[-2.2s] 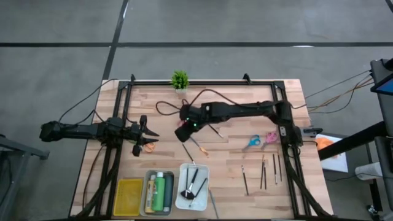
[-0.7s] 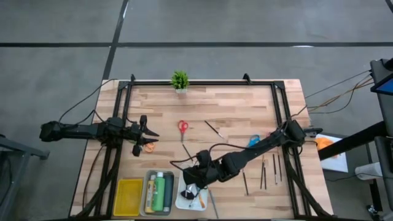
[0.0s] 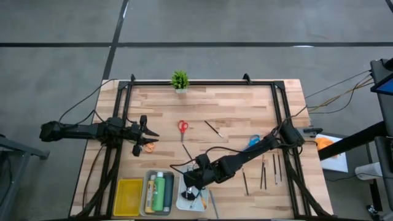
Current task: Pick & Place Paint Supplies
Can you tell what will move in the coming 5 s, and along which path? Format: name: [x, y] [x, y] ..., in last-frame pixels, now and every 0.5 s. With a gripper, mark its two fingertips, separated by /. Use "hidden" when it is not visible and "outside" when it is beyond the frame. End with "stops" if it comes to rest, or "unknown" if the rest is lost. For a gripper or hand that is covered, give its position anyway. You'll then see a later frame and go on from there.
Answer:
thin dark paintbrush with white bristles: [189, 154] [189, 154] [189, 154] [189, 154] [189, 154] [189, 154] [189, 154] [189, 155] [190, 154] [192, 153] [198, 153]
robot's right gripper: [193, 175]/[193, 175] [191, 174]/[193, 173] [187, 174]/[190, 172] [183, 156]/[186, 154] [184, 148]/[187, 146] [183, 150]/[186, 147] [183, 150]/[185, 147] [186, 150]/[188, 147] [186, 151]/[189, 149] [191, 149]/[194, 147] [193, 148]/[193, 147]

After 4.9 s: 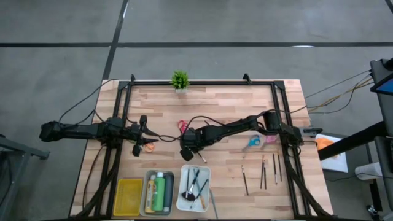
thin dark paintbrush with white bristles: [198, 153] [197, 150] [195, 145] [190, 151] [193, 166] [196, 181] [197, 188] [197, 191] stops
robot's right gripper: [193, 148]/[193, 147] [192, 144]/[192, 143] [189, 137]/[189, 136] [187, 148]/[188, 148] [190, 168]/[191, 168] [193, 179]/[193, 179] [193, 180]/[193, 180] [193, 180]/[195, 179] [193, 176]/[195, 175] [209, 148]/[212, 146] [214, 131]/[216, 129]

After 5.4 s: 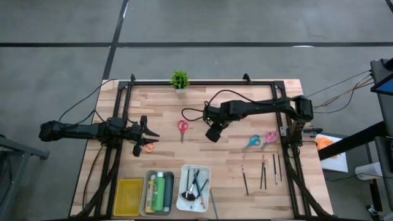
black paintbrush with silver ferrule: [214, 129] [214, 129] [214, 129] [213, 128] [211, 128] [201, 132] [196, 150] [196, 170] [197, 181] [197, 184] [197, 186]
robot's right gripper: [214, 129]/[216, 126] [213, 130]/[215, 127] [213, 131]/[214, 129] [214, 130]/[214, 130] [212, 128]/[212, 128] [202, 132]/[203, 131] [198, 152]/[198, 152] [201, 173]/[201, 173] [194, 185]/[194, 185] stops

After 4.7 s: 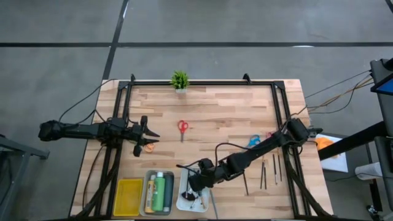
long grey-blue paintbrush: [214, 201] [214, 201] [214, 201] [214, 201] [214, 201] [214, 201] [224, 197] [231, 190] hidden [241, 184] [239, 186]
robot's right gripper: [194, 186]/[196, 185] [194, 181]/[196, 180] [216, 176]/[218, 174] [222, 182]/[225, 180] [215, 198]/[216, 194] [210, 206]/[210, 202] [214, 206]/[215, 203] [223, 194]/[224, 191] [232, 186]/[235, 183] [238, 181]/[241, 179] [236, 181]/[238, 178]

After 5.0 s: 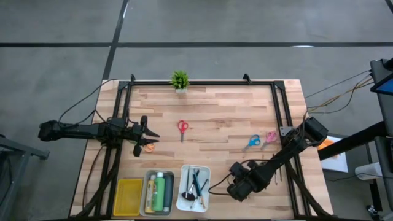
long grey-blue paintbrush: [239, 186] [239, 186] [240, 185] [240, 185] [239, 185] [224, 185] [208, 185] [200, 187] [196, 190] stops
robot's right gripper: [236, 181]/[238, 178] [236, 181]/[238, 179] [237, 181]/[240, 179] [239, 180]/[239, 180] [236, 179]/[236, 178] [217, 170]/[217, 170] [197, 176]/[197, 175] [195, 186]/[195, 186] [193, 186]/[195, 184] [193, 185]/[195, 182] [207, 174]/[209, 171]

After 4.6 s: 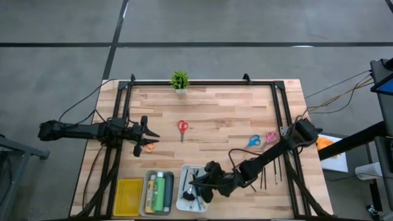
thin dark brown paintbrush: [247, 179] [247, 179] [247, 179] [247, 179] [247, 179] [246, 179] [246, 179] [245, 178] [229, 181] [214, 184] [198, 187]
robot's right gripper: [193, 183]/[195, 181] [214, 173]/[216, 171] [239, 178]/[242, 175] [245, 180]/[248, 177] [245, 179]/[247, 177] [244, 179]/[246, 176] [246, 177]/[246, 177] [241, 177]/[242, 177] [225, 176]/[225, 176] [205, 173]/[205, 173] [193, 183]/[193, 183]

